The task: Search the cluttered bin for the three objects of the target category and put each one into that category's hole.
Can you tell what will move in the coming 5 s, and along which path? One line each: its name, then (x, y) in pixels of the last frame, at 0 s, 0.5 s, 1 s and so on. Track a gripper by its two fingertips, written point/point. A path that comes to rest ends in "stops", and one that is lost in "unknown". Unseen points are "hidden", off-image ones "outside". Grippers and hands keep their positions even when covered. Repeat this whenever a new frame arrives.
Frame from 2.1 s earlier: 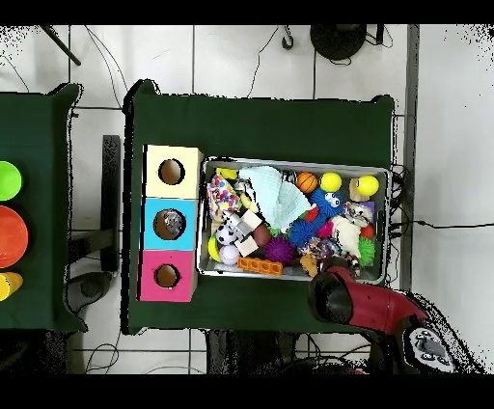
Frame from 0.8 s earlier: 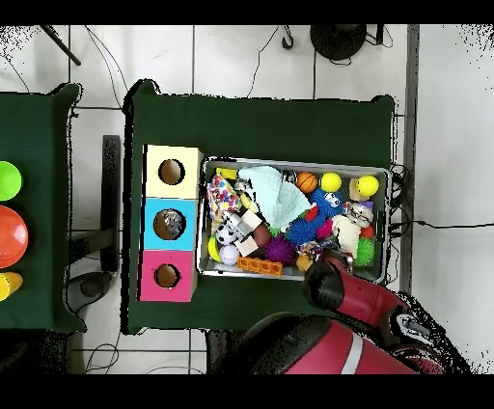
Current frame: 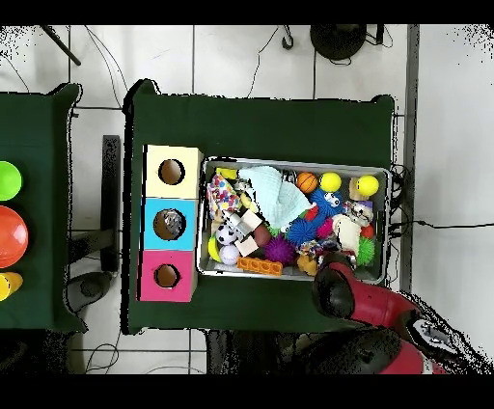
silver foil-wrapped item: (329, 244) (329, 243) (319, 235) (313, 222) (317, 209) (321, 204) (329, 207) (344, 196) (349, 194) stops
light blue cloth: (275, 196) (275, 196) (272, 195) (268, 193) stops
blue spiky ball: (303, 231) (303, 231) (296, 228) (291, 223) (289, 218) (288, 216) (288, 215) (296, 217) stops
cream cloth: (347, 232) (347, 232) (341, 227) (337, 224) (335, 227) (334, 229) (335, 231) (334, 231) (333, 231) (334, 231) hidden
gripper: (331, 246)/(344, 246) (329, 245)/(343, 244) (320, 236)/(333, 234) (308, 226)/(322, 224) (307, 218)/(322, 216) (305, 218)/(319, 215) (302, 219)/(317, 216) (300, 215)/(316, 212) (302, 212)/(318, 210) (309, 215)/(326, 213) (314, 202)/(330, 202)

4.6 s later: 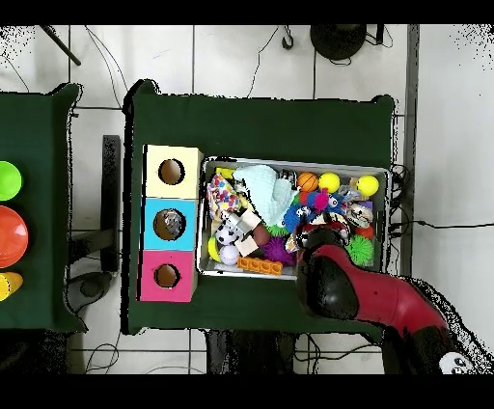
gripper: (312, 214)/(328, 212) (313, 200)/(329, 201) (316, 191)/(331, 196) (334, 199)/(348, 205) (349, 208)/(362, 217) (351, 207)/(363, 217) (350, 206)/(362, 216) (357, 196)/(368, 206) (365, 194)/(376, 204) (364, 194)/(375, 203) (362, 191)/(373, 201)

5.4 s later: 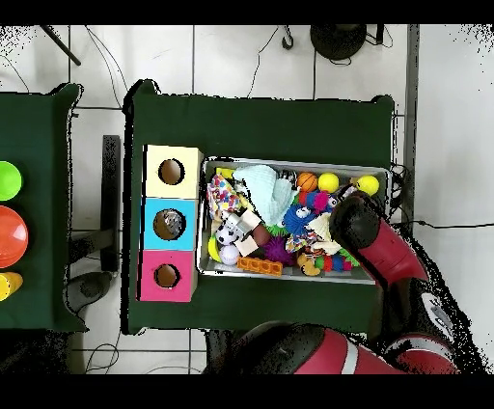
gripper: (358, 188)/(370, 198) (353, 185)/(364, 195) (344, 180)/(355, 189) (343, 175)/(354, 184) (336, 176)/(347, 185) (310, 196)/(322, 203) (306, 203)/(318, 211) (327, 204)/(339, 214) (347, 201)/(359, 211) (342, 194)/(354, 204) (338, 179)/(350, 188)

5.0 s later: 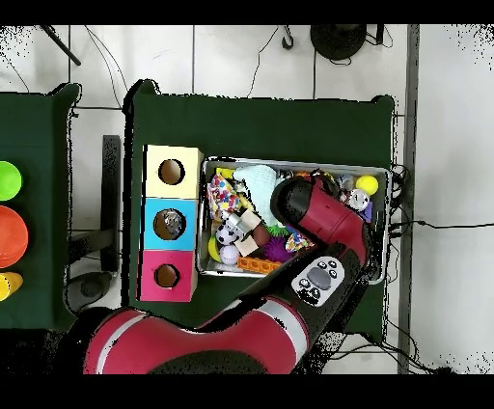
gripper: (338, 179)/(350, 188) (336, 162)/(348, 171) (332, 156)/(344, 164) (333, 157)/(345, 166) (337, 149)/(349, 158) (339, 142)/(351, 152) (337, 144)/(349, 153) (333, 148)/(345, 158) (334, 151)/(346, 160) (336, 156)/(348, 165) (334, 165)/(347, 173)

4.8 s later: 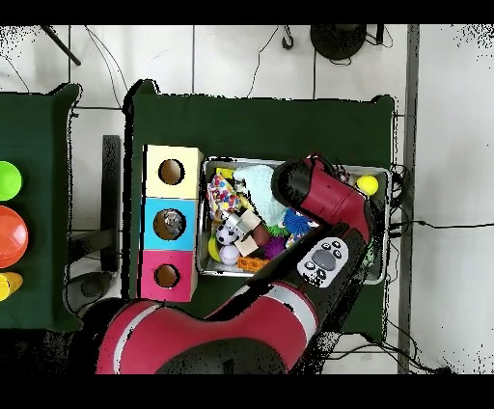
silver foil-wrapped item: (344, 184) (344, 184) (344, 184) (344, 184) (344, 184) (342, 185) (342, 186) (341, 186) (337, 185) (324, 182) hidden
small orange basketball: hidden hidden (303, 181) (303, 181) (303, 181) (303, 181) (303, 181) (303, 181) (299, 181) (293, 181) hidden
gripper: (335, 161)/(348, 170) (336, 172)/(348, 180) (344, 183)/(356, 191) (345, 181)/(357, 189) (344, 175)/(357, 183) (347, 177)/(358, 185) (348, 179)/(355, 184) (349, 178)/(353, 181) (345, 177)/(350, 181) (331, 176)/(336, 179) (313, 180)/(318, 183)

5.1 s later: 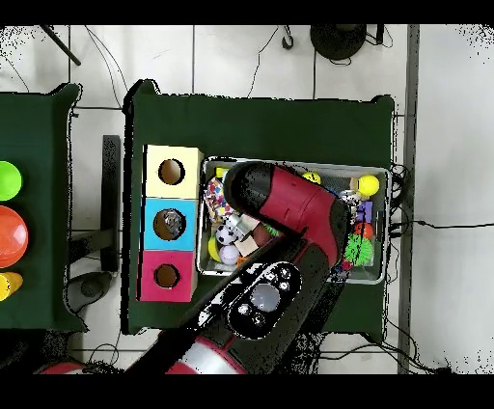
silver foil-wrapped item: hidden hidden hidden hidden (245, 226) (239, 229) (229, 234) (220, 236) (205, 240) (196, 243) (199, 242)
gripper: (309, 182)/(315, 185) (306, 181)/(312, 185) (309, 186)/(315, 191) (301, 199)/(305, 204) (276, 211)/(281, 215) (257, 220)/(262, 224) (243, 226)/(248, 229) (221, 232)/(226, 236) (210, 235)/(215, 239) (201, 238)/(206, 242) (204, 235)/(209, 239)

